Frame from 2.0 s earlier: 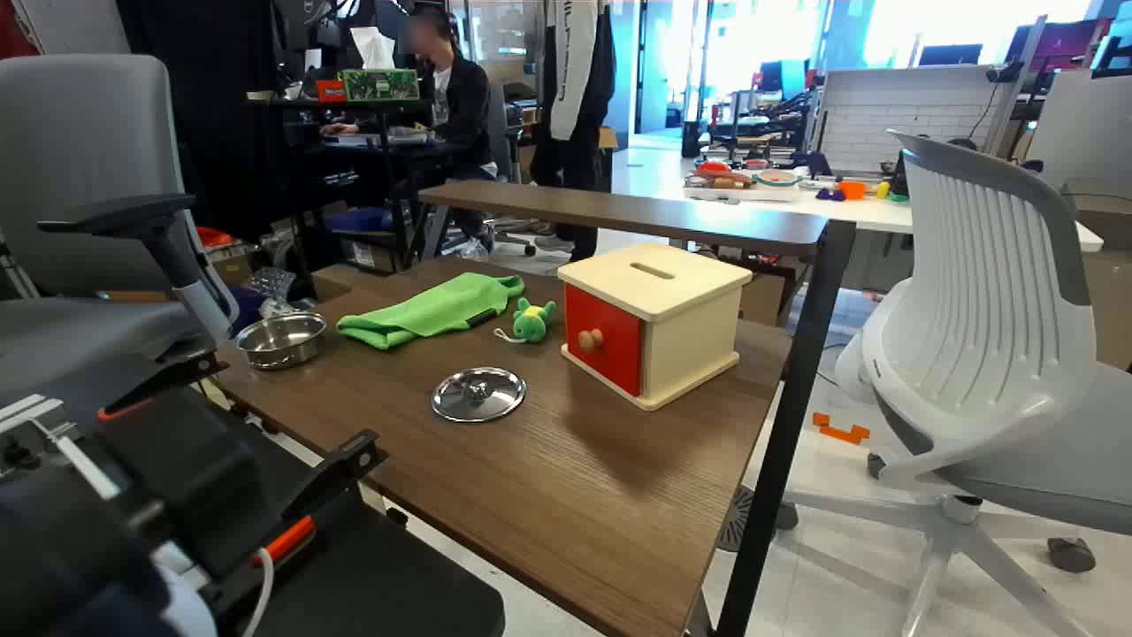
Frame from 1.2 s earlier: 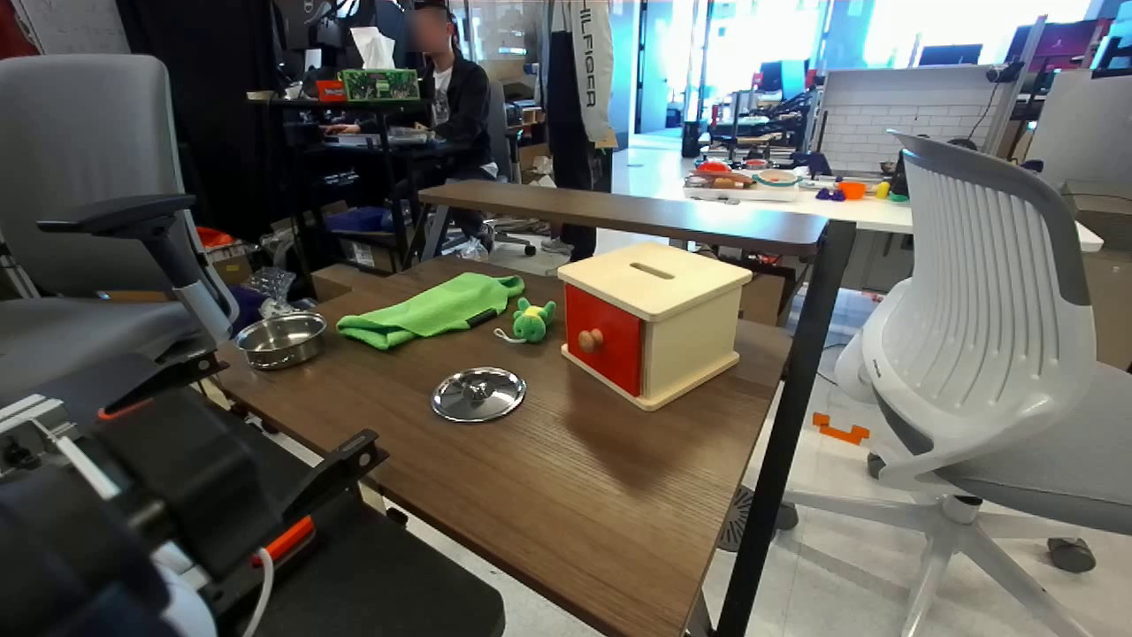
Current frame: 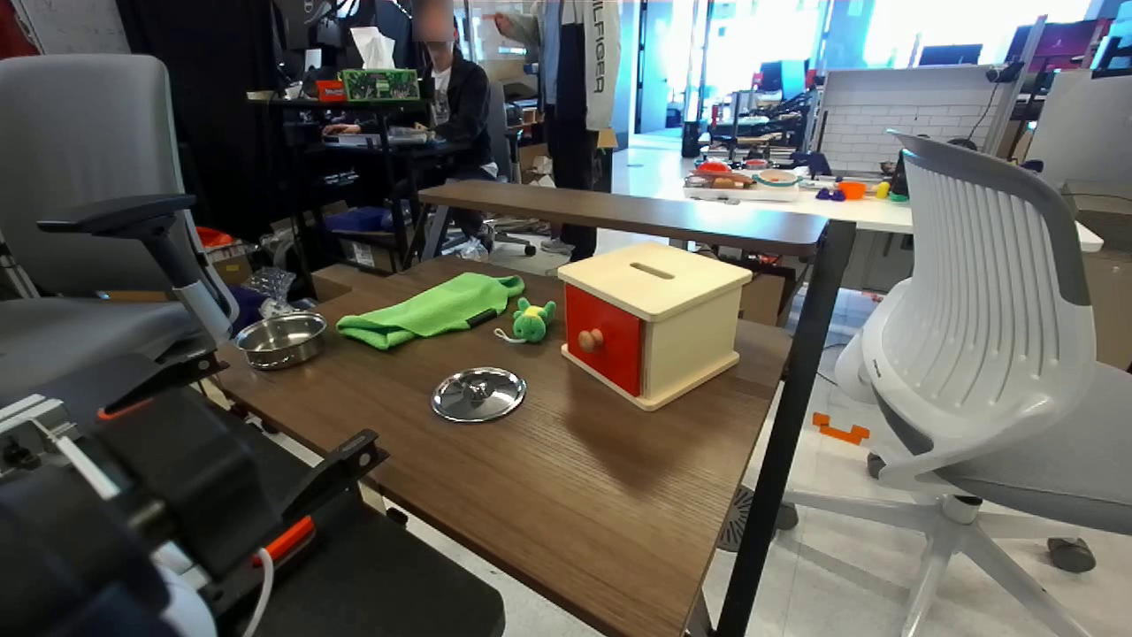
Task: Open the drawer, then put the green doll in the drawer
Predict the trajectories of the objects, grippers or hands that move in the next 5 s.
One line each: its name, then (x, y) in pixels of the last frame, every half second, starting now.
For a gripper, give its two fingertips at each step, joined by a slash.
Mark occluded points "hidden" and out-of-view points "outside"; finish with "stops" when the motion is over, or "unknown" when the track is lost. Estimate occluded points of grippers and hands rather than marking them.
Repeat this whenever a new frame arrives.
gripper: outside outside outside (326, 145)/(260, 122) (447, 236)/(392, 200) (519, 286)/(475, 242) (583, 347)/(537, 299) (609, 377)/(562, 332) (609, 371)/(577, 344) (603, 359)/(589, 348) (595, 365)/(580, 355)

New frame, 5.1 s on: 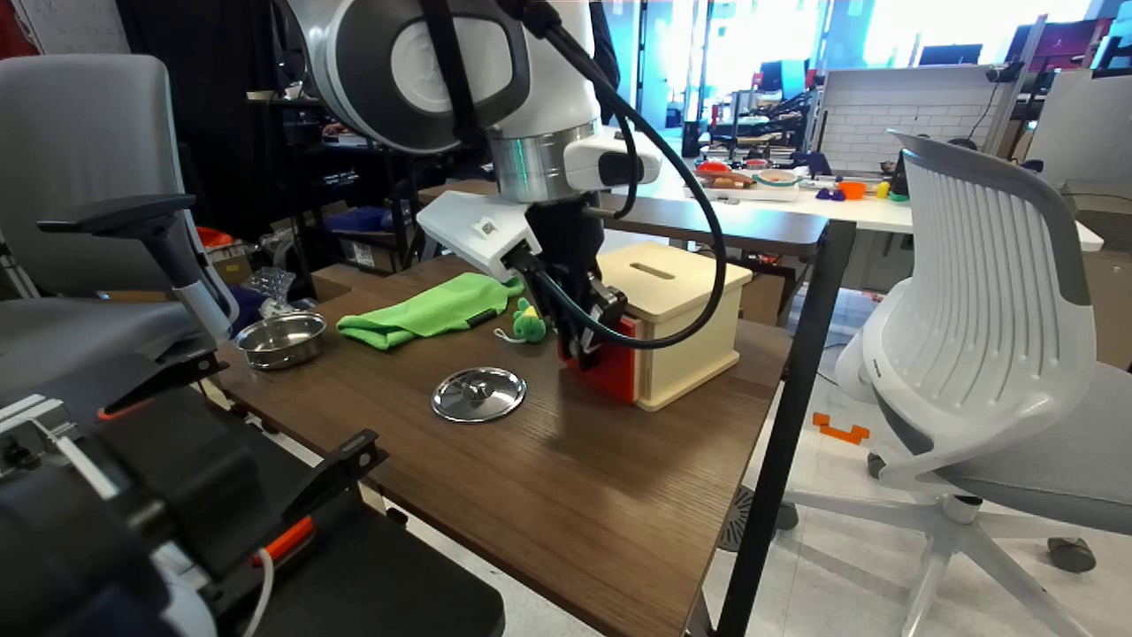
wooden drawer with red front: (635, 331) (617, 338) (605, 343) (599, 345) stops
gripper: (588, 369)/(574, 359) (569, 380)/(554, 370) (557, 385)/(542, 374) (543, 393)/(528, 378) (492, 465)/(457, 416) (470, 458)/(428, 400) (451, 327)/(405, 283) (449, 221)/(399, 193) (492, 212)/(441, 192) (528, 261)/(480, 245) (536, 287)/(489, 273)

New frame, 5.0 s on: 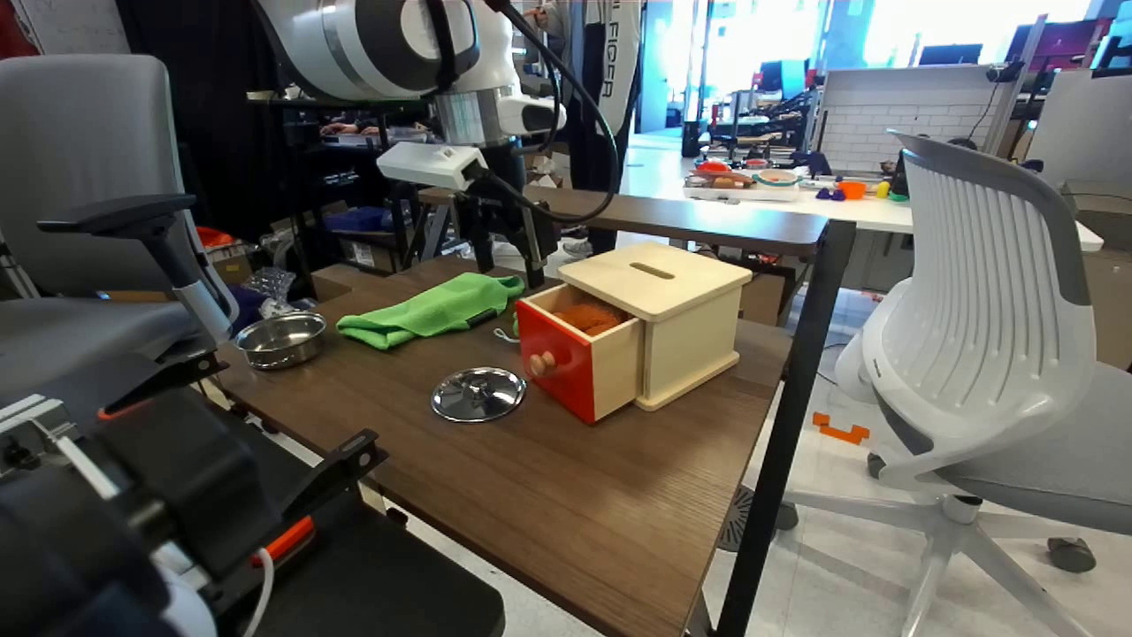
green plush doll: (532, 320) (532, 320) (532, 320) (534, 318) (531, 317) (519, 304) (518, 287) (535, 283) (552, 280) (561, 282) (562, 292)
gripper: (536, 287)/(489, 273) (540, 305)/(495, 293) (538, 313)/(513, 306) (537, 309)/(536, 308) (544, 305)/(542, 305) (521, 292)/(519, 292) (520, 242)/(519, 241) (526, 211)/(525, 210) (558, 234)/(557, 232) (585, 271)/(585, 269) (596, 288)/(596, 287)

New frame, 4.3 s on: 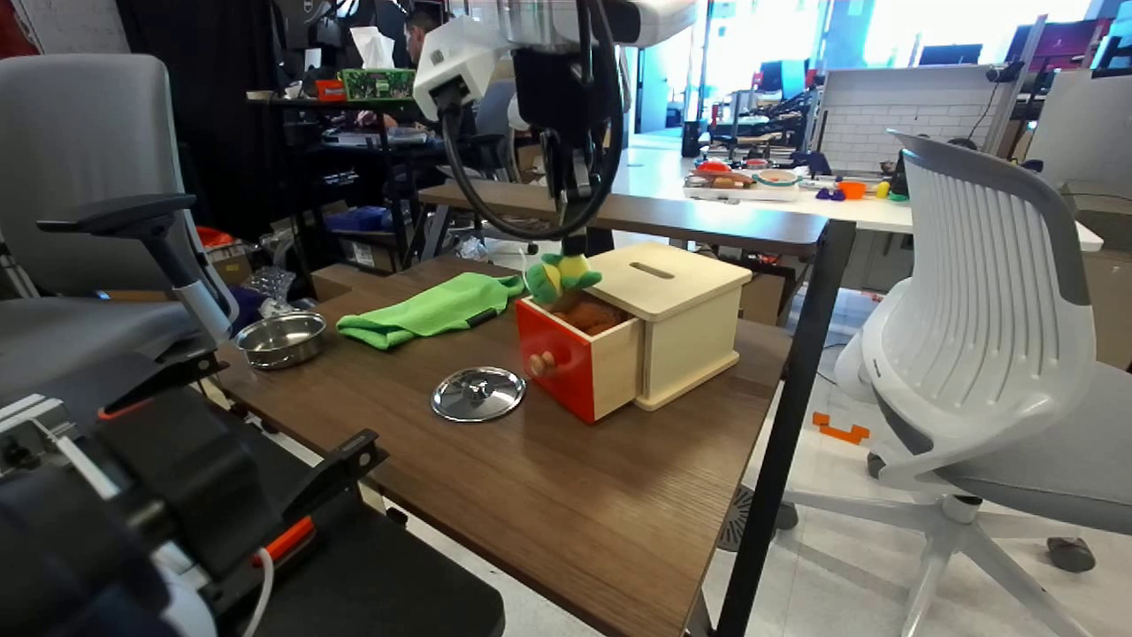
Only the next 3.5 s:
green plush doll: (561, 278) (561, 287) (562, 297) (557, 308) (515, 380) (494, 420) stops
gripper: (575, 255)/(574, 253) (595, 287)/(595, 285) (595, 289)/(595, 287) (574, 319)/(570, 302) (575, 335)/(560, 297) (576, 316)/(556, 277) (547, 286)/(516, 248) (544, 287)/(514, 250)

